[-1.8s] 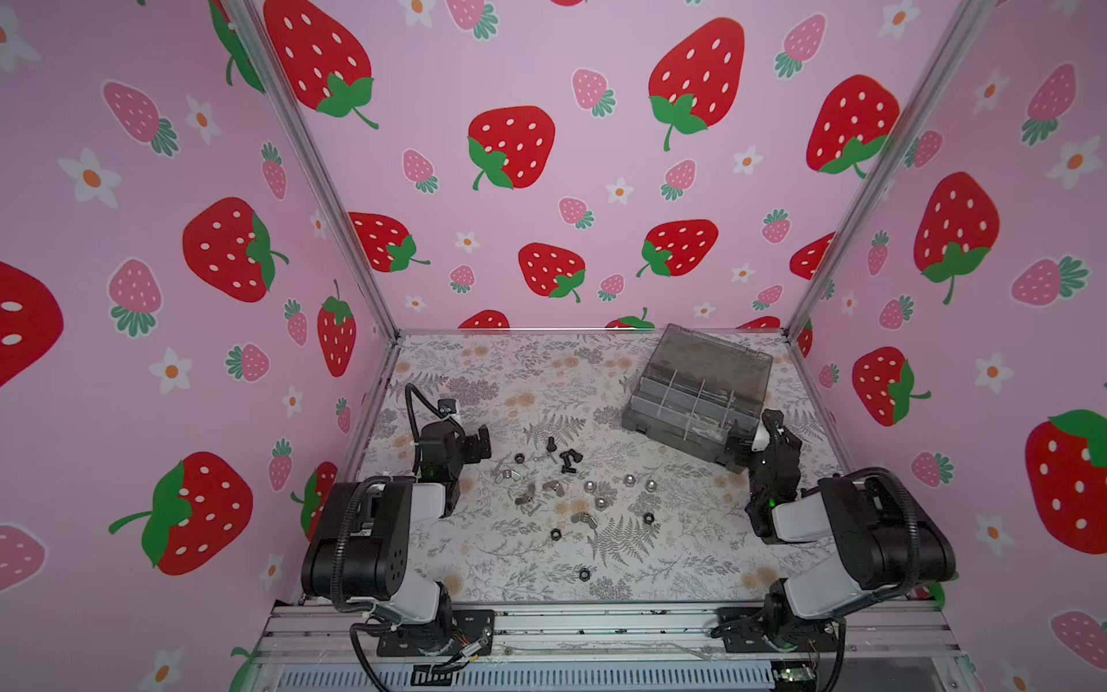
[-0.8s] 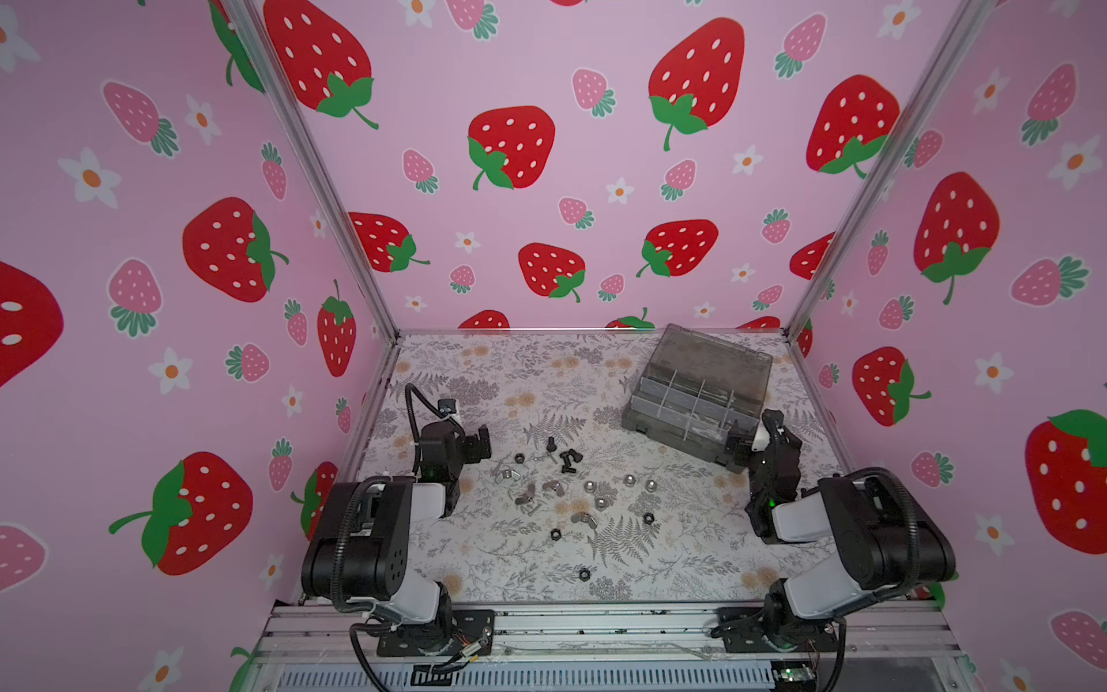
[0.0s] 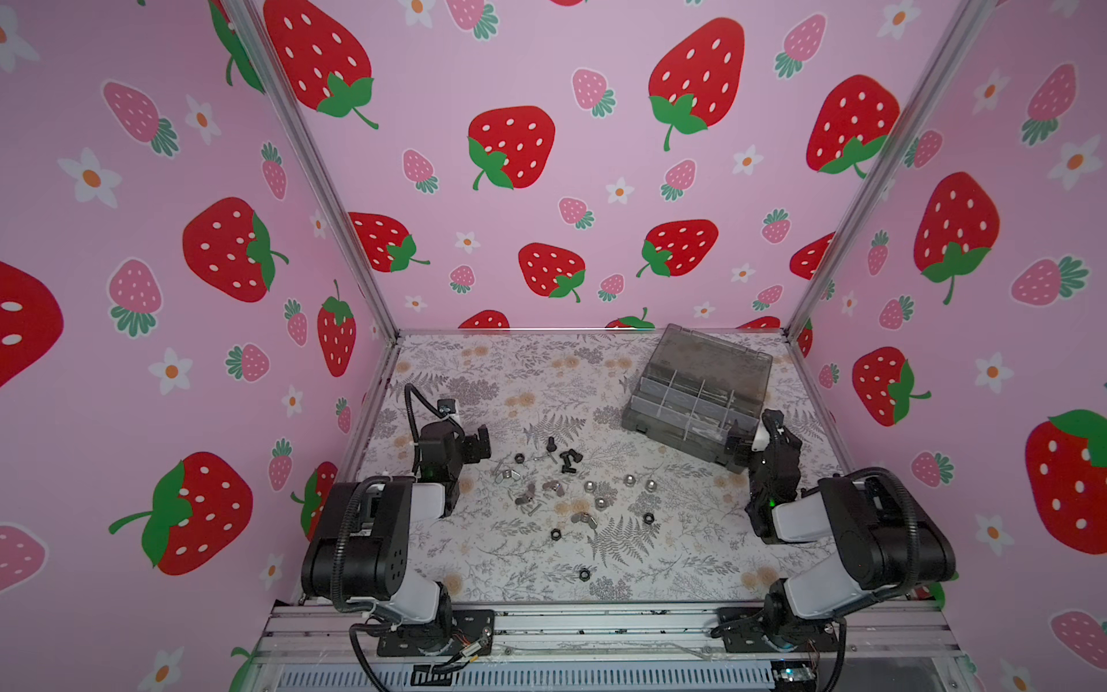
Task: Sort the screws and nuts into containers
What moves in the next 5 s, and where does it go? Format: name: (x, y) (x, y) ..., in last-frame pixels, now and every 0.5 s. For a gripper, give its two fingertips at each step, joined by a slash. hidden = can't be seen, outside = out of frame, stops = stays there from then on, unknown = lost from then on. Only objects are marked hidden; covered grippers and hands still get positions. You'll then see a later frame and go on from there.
robot's left gripper: (445, 431)/(485, 428) (443, 419)/(484, 417) (428, 415)/(472, 409) (451, 433)/(494, 423) (453, 455)/(494, 440) (452, 465)/(492, 449) stops
robot's right gripper: (736, 422)/(782, 429) (737, 419)/(783, 426) (754, 403)/(800, 417) (722, 415)/(766, 429) (644, 435)/(683, 436) (582, 435)/(610, 428) (568, 441)/(589, 433) (569, 447)/(583, 441) (568, 454)/(582, 448) (568, 459)/(582, 451) (575, 464)/(589, 456)

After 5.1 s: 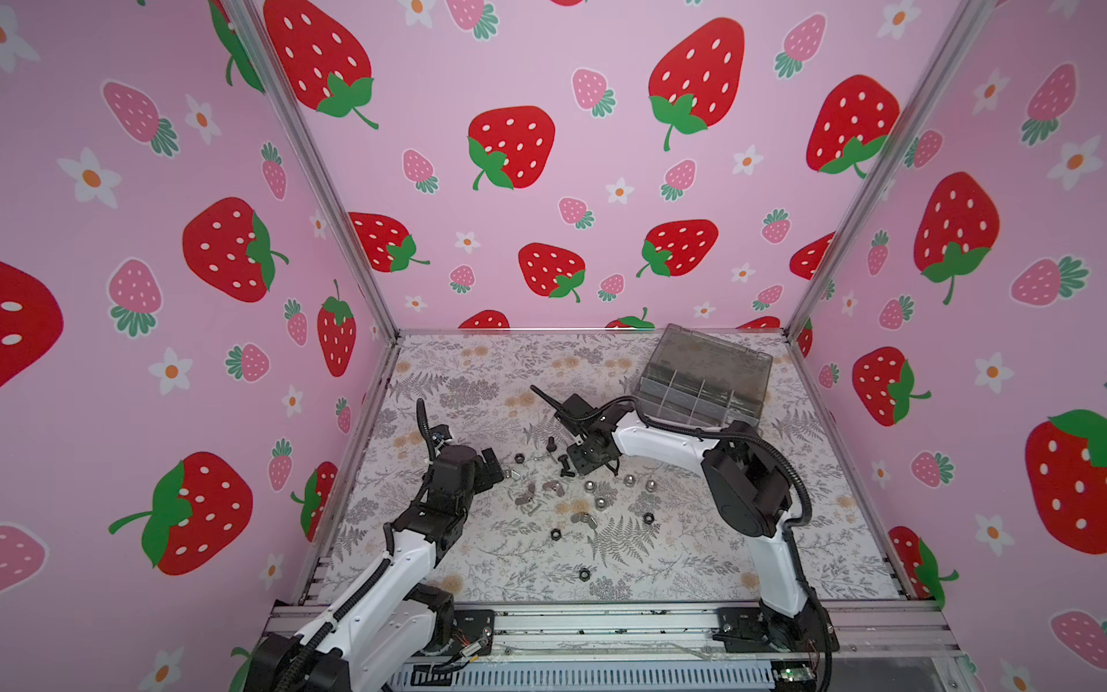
robot's right gripper: (579, 464)/(595, 455) (584, 471)/(605, 461) (589, 473)/(602, 469) (592, 469)/(597, 468) (608, 437)/(614, 436) (676, 437)/(682, 437) (701, 436)/(707, 436) (704, 437)/(711, 437) (697, 430)/(714, 431) (631, 428)/(649, 426) (572, 439)/(589, 434)

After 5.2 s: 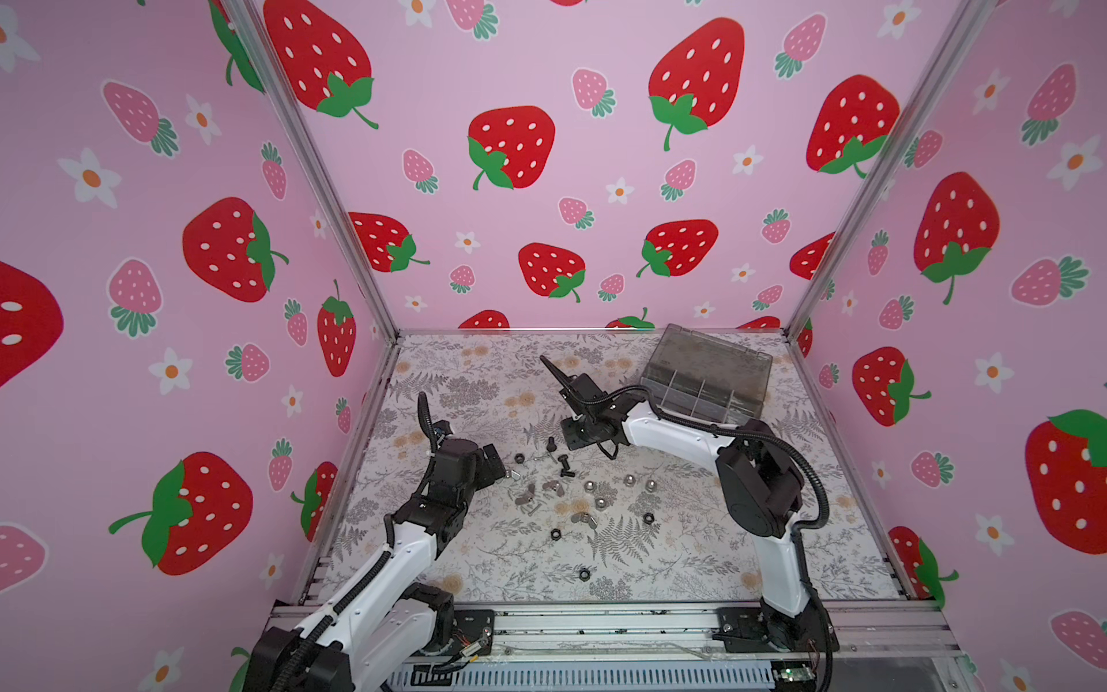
robot's right gripper: (564, 436)/(581, 431) (553, 452)/(571, 444) (557, 466)/(574, 457) (563, 465)/(573, 460) (566, 463)/(571, 461) (603, 445)/(608, 443) (672, 433)/(678, 433) (699, 430)/(705, 430) (696, 433)/(711, 433) (690, 422)/(708, 423) (608, 423)/(628, 420)

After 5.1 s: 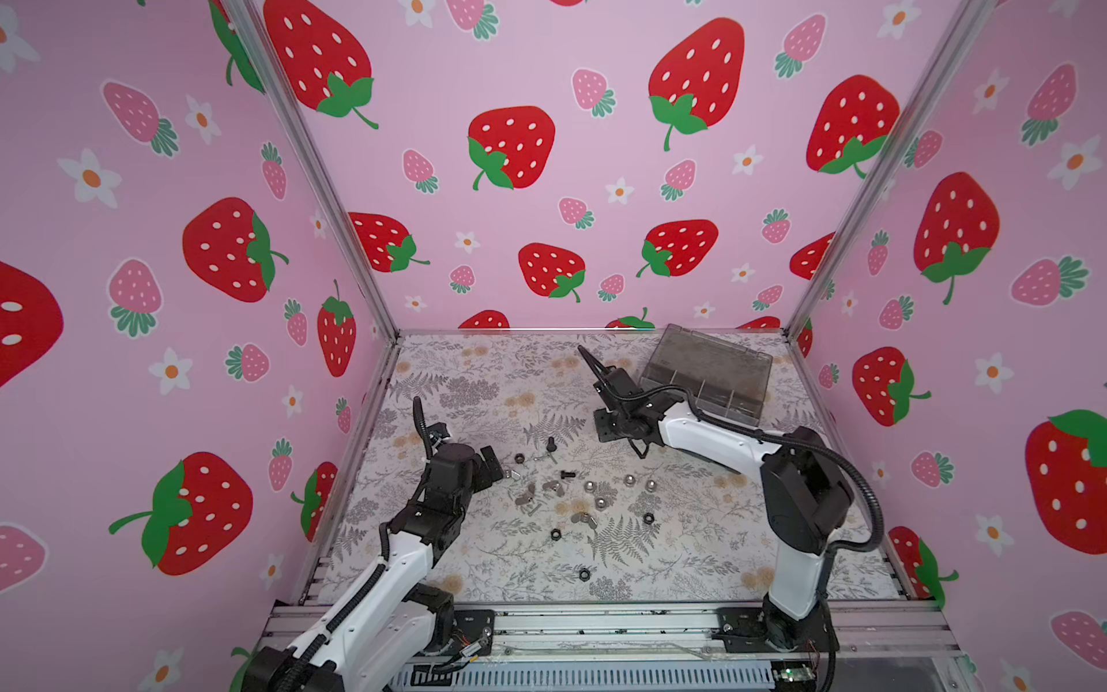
robot's left gripper: (450, 467)/(491, 450) (451, 467)/(492, 450) (450, 469)/(490, 452) (449, 469)/(490, 452) (450, 470)/(490, 452) (450, 471)/(491, 454) (451, 471)/(491, 453) (450, 471)/(491, 454) (476, 458)/(518, 451) (516, 455)/(558, 456) (525, 454)/(567, 458)
robot's right gripper: (597, 425)/(617, 421) (541, 427)/(562, 420) (544, 442)/(564, 434) (550, 445)/(564, 439) (550, 447)/(565, 440) (550, 451)/(564, 444) (552, 453)/(563, 448) (555, 451)/(564, 446) (594, 439)/(605, 436) (671, 441)/(683, 440) (707, 434)/(719, 435)

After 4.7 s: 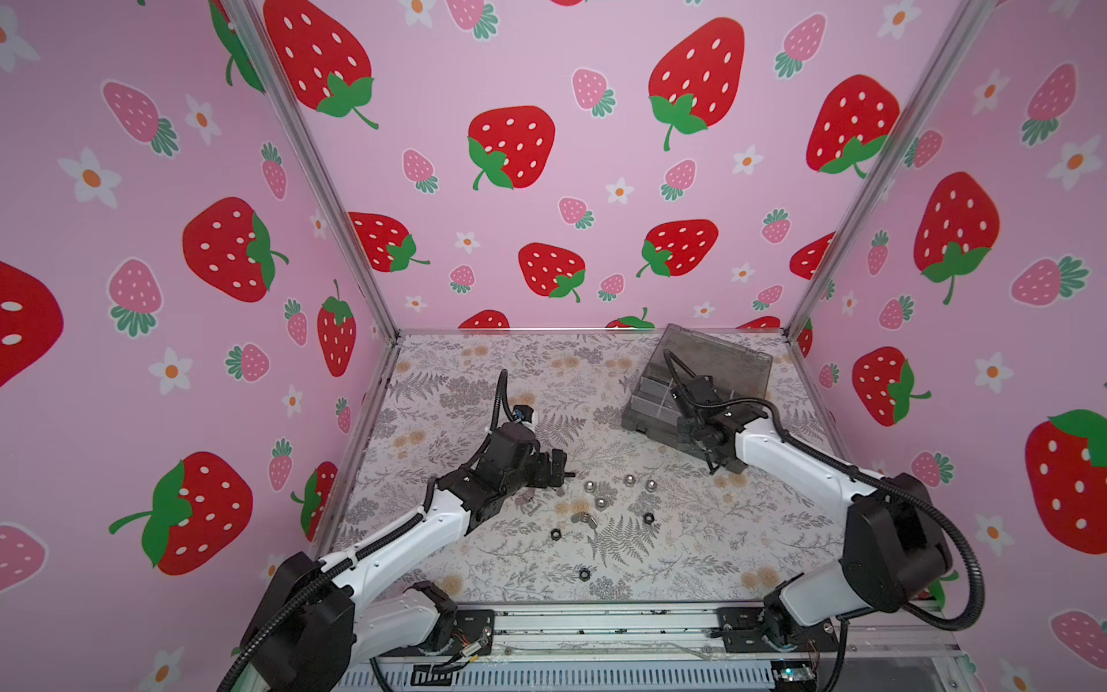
robot's left gripper: (524, 454)/(566, 457) (525, 454)/(566, 457) (521, 454)/(563, 456) (515, 453)/(558, 455) (506, 450)/(549, 447) (481, 462)/(524, 450) (470, 470)/(511, 454) stops
robot's right gripper: (693, 435)/(705, 435) (708, 433)/(720, 435) (704, 438)/(716, 440) (701, 433)/(718, 435) (642, 430)/(662, 429) (577, 455)/(596, 447) (566, 471)/(584, 462) (565, 478)/(583, 468) (559, 469)/(574, 459) stops

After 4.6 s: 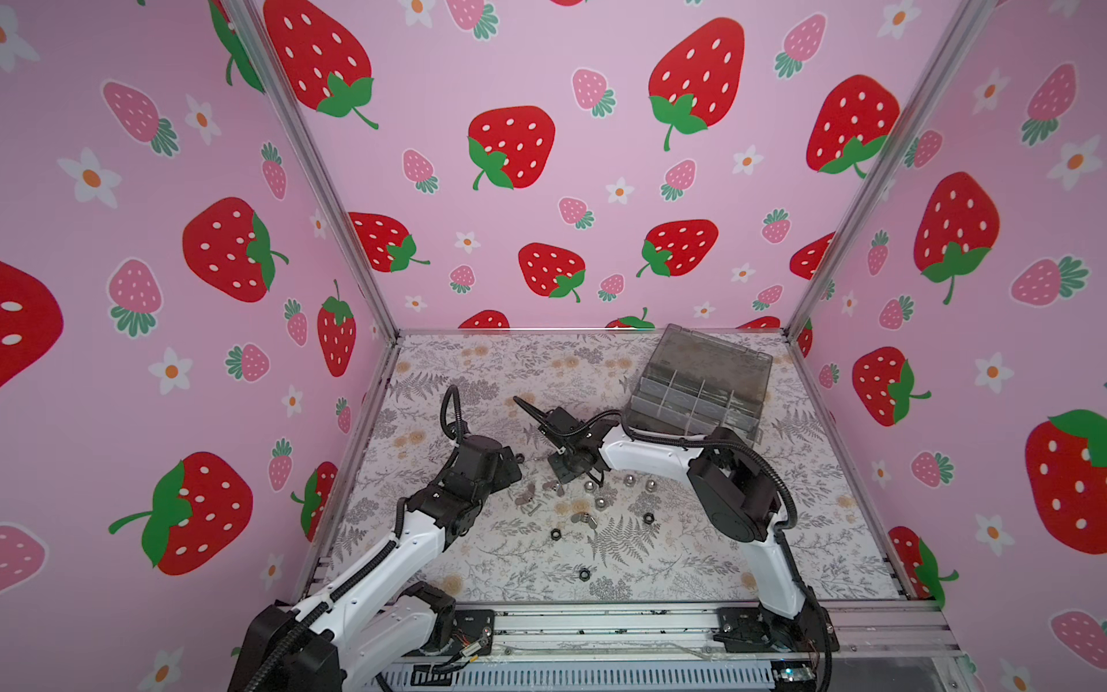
robot's right gripper: (562, 468)/(568, 464) (562, 471)/(572, 465) (563, 471)/(573, 466) (566, 473)/(573, 469) (570, 472)/(574, 469) (615, 436)/(620, 435) (681, 435)/(686, 435) (697, 430)/(703, 431) (694, 435)/(708, 437) (697, 434)/(720, 437) (698, 439)/(742, 447)

